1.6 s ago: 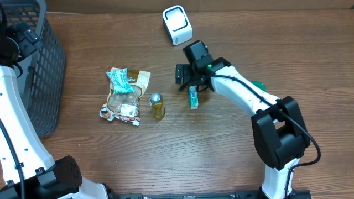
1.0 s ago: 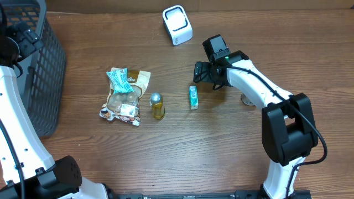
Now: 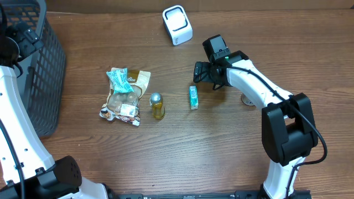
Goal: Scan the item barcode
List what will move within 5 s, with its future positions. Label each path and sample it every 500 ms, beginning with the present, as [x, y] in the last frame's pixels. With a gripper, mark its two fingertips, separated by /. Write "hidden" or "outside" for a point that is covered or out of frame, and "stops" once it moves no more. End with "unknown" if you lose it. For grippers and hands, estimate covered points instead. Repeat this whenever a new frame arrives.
teal tissue pack: [194, 97] [194, 97] [194, 97] [194, 97] [194, 97] [194, 97] [194, 97] [192, 98] [188, 99] [183, 100] [181, 100]
robot's right gripper: [198, 75]/[222, 80] [198, 75]/[222, 80] [198, 75]/[222, 80] [198, 75]/[222, 80] [198, 75]/[222, 80] [198, 75]/[222, 80] [202, 88]/[221, 91] [199, 93]/[211, 96] [191, 95]/[202, 98] [183, 95]/[193, 97] [183, 96]/[191, 97]

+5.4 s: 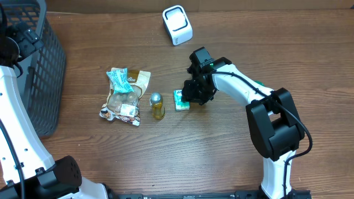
teal tissue pack: [181, 100] [182, 100] [183, 99] [183, 99] [182, 100] [193, 67] hidden hidden [179, 9] hidden hidden
robot's right gripper: [183, 100]/[191, 101] [183, 100]/[189, 101] [186, 100]/[190, 100] [185, 101]/[189, 101] [186, 102]/[186, 102] [197, 65]/[197, 65] [192, 6]/[192, 6] outside [180, 12]/[180, 12] [182, 20]/[182, 20] [186, 19]/[186, 19]

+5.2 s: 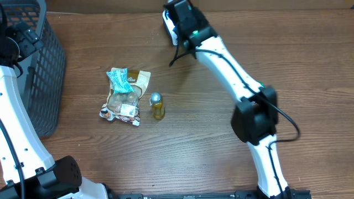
teal tissue pack: hidden [208, 80] [210, 96] [208, 96] [207, 96] [208, 96] [215, 96] [226, 97] [235, 97] stops
robot's right gripper: [196, 23]/[196, 23] [211, 86]/[211, 86] [212, 94]/[226, 93] [205, 92]/[225, 91] [184, 85]/[203, 87] [170, 92]/[187, 92] [182, 99]/[200, 99] [202, 97]/[220, 99] [197, 94]/[220, 98] [198, 95]/[219, 99] [185, 80]/[208, 83]

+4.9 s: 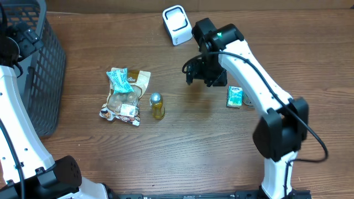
robot's right gripper: [190, 82]/[211, 86] [162, 81]/[185, 82] [155, 84]/[179, 85] [145, 99]/[168, 99] [147, 104]/[167, 103] [150, 104]/[164, 104] [148, 102]/[163, 102] [146, 102]/[165, 102] [143, 102]/[167, 102] [148, 102]/[164, 102] [153, 101]/[161, 101]

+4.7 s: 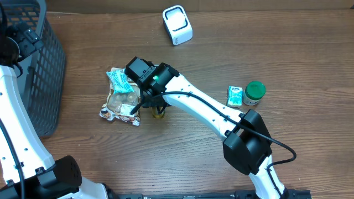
yellow bottle with silver cap: [157, 106] [156, 106] [155, 106] [156, 106] [156, 104] [157, 103] [158, 103] [159, 103] [159, 103] [160, 102] [162, 100]
robot's right gripper: [150, 101]/[163, 101] [152, 101]/[161, 101] [153, 101]/[161, 101] [152, 101]/[161, 101] [153, 92]/[160, 93] [163, 90]/[168, 92] [162, 91]/[166, 92] [162, 91]/[166, 92] [162, 91]/[166, 92] [163, 91]/[167, 91] [165, 90]/[169, 89]

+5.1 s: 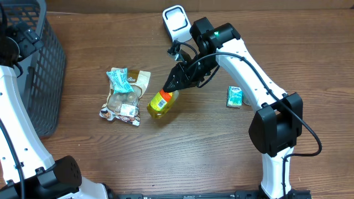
yellow bottle with silver cap: [164, 100] [185, 75] hidden hidden [179, 11] [185, 18] [190, 23] hidden [233, 69] [238, 70] [240, 71]
robot's right gripper: [166, 90]/[171, 89] [182, 70]/[189, 67] [185, 19]/[193, 16] outside [172, 18]/[177, 13] [175, 21]/[179, 17] [176, 22]/[181, 17] [192, 35]/[199, 31] [226, 59]/[234, 59] [238, 60]/[246, 61] [229, 64]/[255, 65]

